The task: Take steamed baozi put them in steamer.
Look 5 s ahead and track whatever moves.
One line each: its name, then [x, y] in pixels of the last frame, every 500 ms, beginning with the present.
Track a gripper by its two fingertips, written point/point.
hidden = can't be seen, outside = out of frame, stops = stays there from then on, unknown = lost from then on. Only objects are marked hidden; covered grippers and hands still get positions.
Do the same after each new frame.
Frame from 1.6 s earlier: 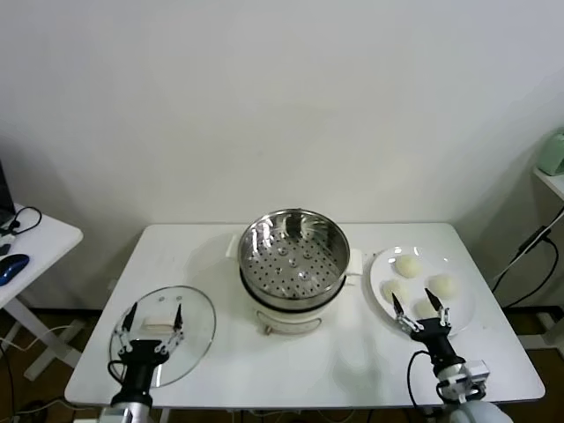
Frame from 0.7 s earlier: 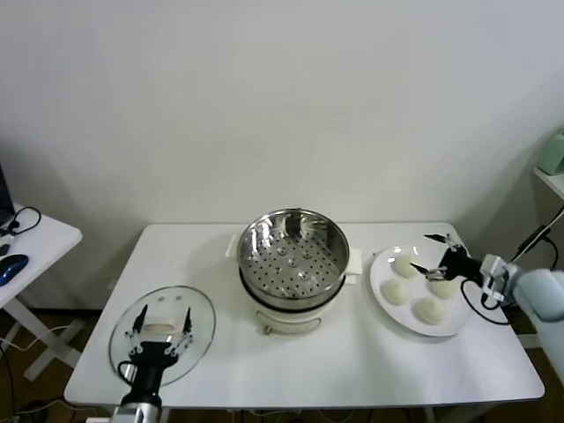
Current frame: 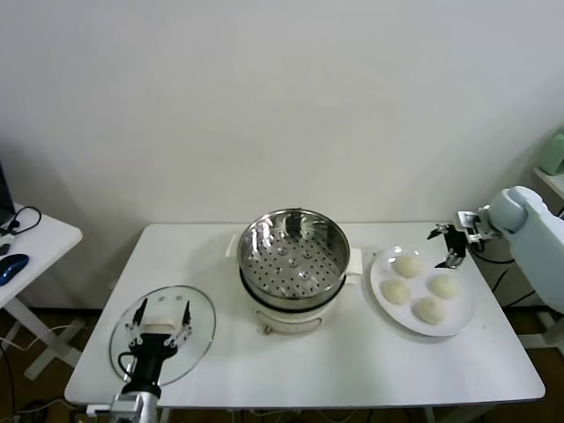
white baozi: [407, 265] [407, 265] [407, 265] [407, 265] [407, 264] [404, 256] [388, 222] [341, 200] [302, 220] [293, 239] [294, 241]
robot's left gripper: [144, 302]/[185, 303] [139, 303]/[179, 304] [138, 306]/[178, 307] [138, 308]/[178, 308] [137, 310]/[177, 310] [133, 312]/[174, 312] [132, 313]/[173, 312] [133, 312]/[175, 312] [131, 311]/[173, 310] [132, 306]/[174, 306] [134, 304]/[176, 304]
robot's right gripper: [427, 243]/[433, 271] [411, 249]/[418, 275] [403, 253]/[410, 279] [403, 255]/[409, 279] [402, 255]/[408, 278] [403, 247]/[408, 269] [373, 205]/[383, 227] [319, 196]/[340, 212] [282, 227]/[308, 236] [281, 240]/[307, 244] [281, 243]/[308, 248]

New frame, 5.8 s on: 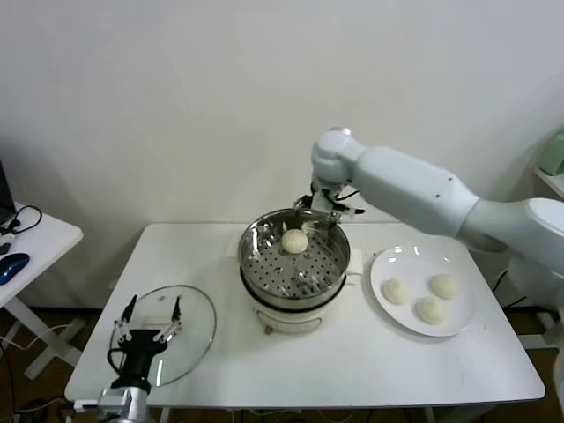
white baozi: [395, 292] [395, 292] [395, 292] [395, 292] [395, 292] [395, 292] [395, 290] [393, 282] [379, 228] [341, 204] [309, 228]
robot's left gripper: [133, 299]/[174, 300] [138, 298]/[178, 300] [141, 300]/[182, 303] [141, 306]/[181, 309] [144, 308]/[184, 311] [144, 309]/[184, 311] [144, 309]/[184, 311] [144, 308]/[184, 310] [148, 305]/[188, 308] [154, 305]/[194, 309] [159, 305]/[199, 308]
robot's right gripper: [303, 218]/[333, 232] [368, 210]/[387, 238] [399, 252]/[413, 281] [397, 271]/[408, 300] [393, 276]/[403, 304] [388, 279]/[398, 306] [388, 281]/[396, 305] [387, 270]/[394, 293] [372, 215]/[375, 238] [334, 197]/[336, 220] [285, 226]/[288, 249]

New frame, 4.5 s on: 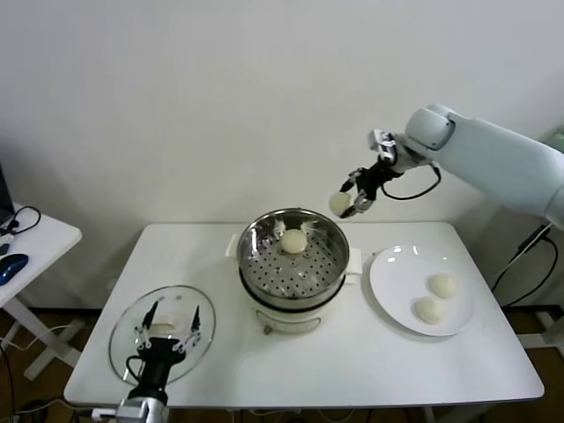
white baozi: [341, 204] [309, 228] [276, 253] [270, 260] [270, 264] stops
robot's right gripper: [334, 197]/[336, 220] [285, 226]/[288, 249] [266, 248]/[269, 271] [263, 254]/[267, 278] [265, 255]/[270, 281] [268, 248]/[275, 276] [319, 220]/[330, 249] [396, 240]/[411, 270] [421, 279]/[436, 310] [427, 294]/[441, 325] [424, 296]/[439, 326]

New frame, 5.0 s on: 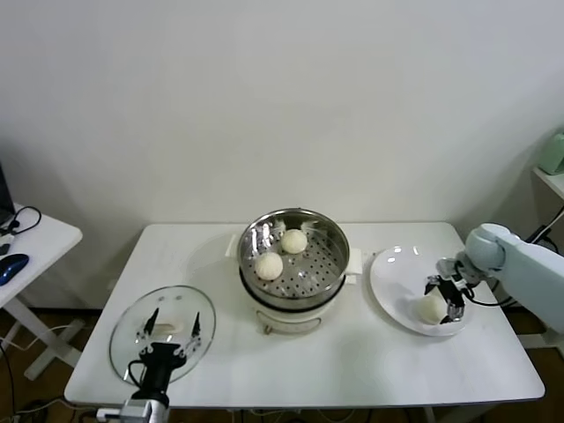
white baozi: [430, 309] [430, 309] [421, 295] [399, 258] [377, 222] [326, 240] [306, 267] [300, 281] stops
robot's left gripper: [156, 312]/[195, 315] [157, 313]/[196, 316] [156, 312]/[196, 316] [158, 313]/[198, 317] [166, 310]/[205, 315] [170, 314]/[209, 320] [172, 319]/[209, 325] [173, 319]/[211, 326] [174, 320]/[211, 326] [173, 320]/[210, 326] [169, 315]/[207, 321]
robot's right gripper: [424, 296]/[439, 326] [423, 299]/[436, 325] [423, 299]/[435, 324] [410, 262]/[427, 286] [361, 219]/[388, 235] [308, 239]/[339, 244] [286, 274]/[316, 273] [282, 286]/[313, 285] [280, 291]/[315, 289] [283, 277]/[318, 277] [321, 233]/[352, 250]

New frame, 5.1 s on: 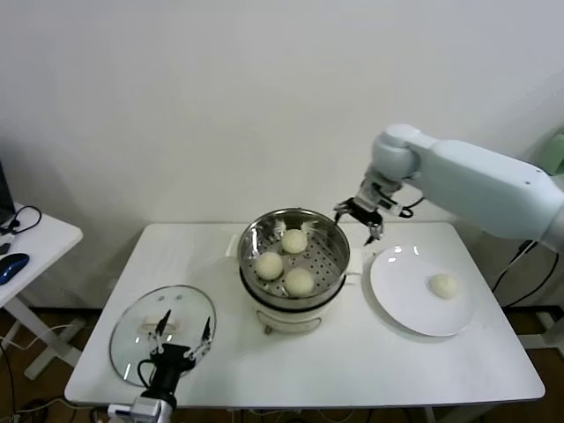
white baozi: [443, 286] [443, 286] [443, 286] [443, 286] [443, 286] [443, 286] [444, 283] [409, 254] [374, 226] [349, 216] [338, 235]
robot's left gripper: [168, 314]/[206, 320] [165, 313]/[203, 319] [160, 318]/[199, 324] [159, 321]/[198, 326] [155, 320]/[194, 324] [156, 321]/[194, 326] [156, 319]/[195, 324] [162, 314]/[200, 319] [169, 309]/[208, 315] [180, 300]/[220, 307] [177, 298]/[217, 305]
robot's right gripper: [336, 228]/[364, 249] [411, 239]/[427, 267] [442, 263]/[454, 292] [446, 270]/[455, 299] [439, 275]/[447, 303] [439, 274]/[447, 302] [440, 274]/[446, 299] [427, 246]/[430, 270] [379, 199]/[380, 223] [338, 207]/[340, 231] [320, 236]/[323, 260]

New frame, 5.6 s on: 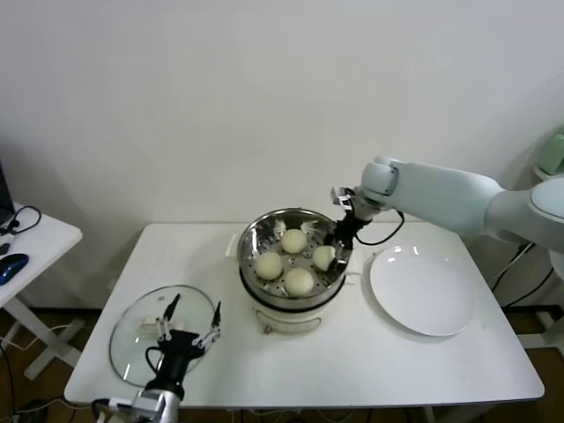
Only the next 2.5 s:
robot's right gripper: [323, 249]/[328, 273] [322, 247]/[326, 273] [315, 239]/[321, 266] [312, 208]/[315, 237] [326, 177]/[318, 208] [361, 176]/[338, 200]

